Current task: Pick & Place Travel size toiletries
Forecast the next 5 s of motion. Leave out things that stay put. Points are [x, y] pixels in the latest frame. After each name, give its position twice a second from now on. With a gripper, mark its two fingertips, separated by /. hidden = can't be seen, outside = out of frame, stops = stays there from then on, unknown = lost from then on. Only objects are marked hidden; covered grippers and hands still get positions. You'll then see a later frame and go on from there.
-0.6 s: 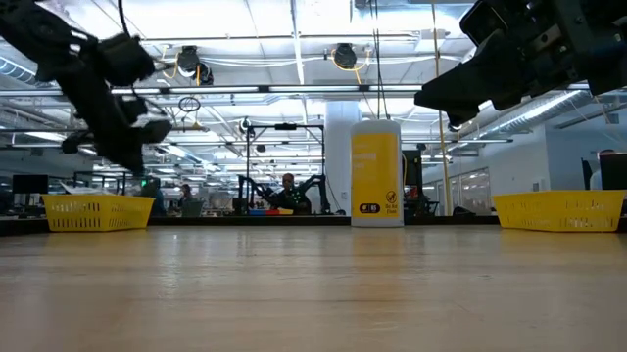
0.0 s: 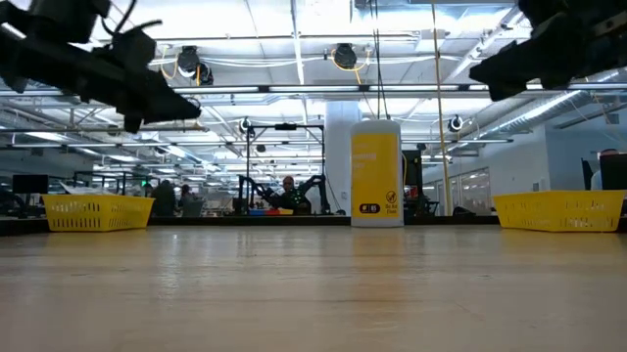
robot's left gripper: [203, 114]/[203, 113] [200, 104]/[200, 103] [200, 104]/[200, 103] [200, 104]/[200, 103] [178, 98]/[178, 98] [149, 80]/[148, 80] [152, 84]/[151, 83] [151, 87]/[150, 87] [147, 86]/[147, 85] stops
robot's right gripper: [480, 75]/[469, 82] [502, 78]/[501, 79] [493, 84]/[493, 84] [485, 127]/[485, 127] stops

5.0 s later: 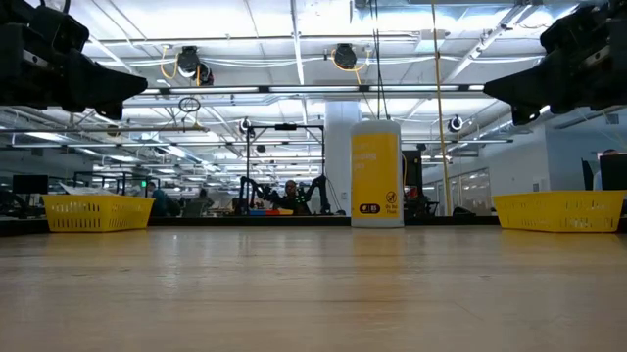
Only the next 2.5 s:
robot's right gripper: [488, 127]/[488, 127] [499, 121]/[499, 121] [499, 116]/[499, 116] [498, 111]/[498, 111] stops

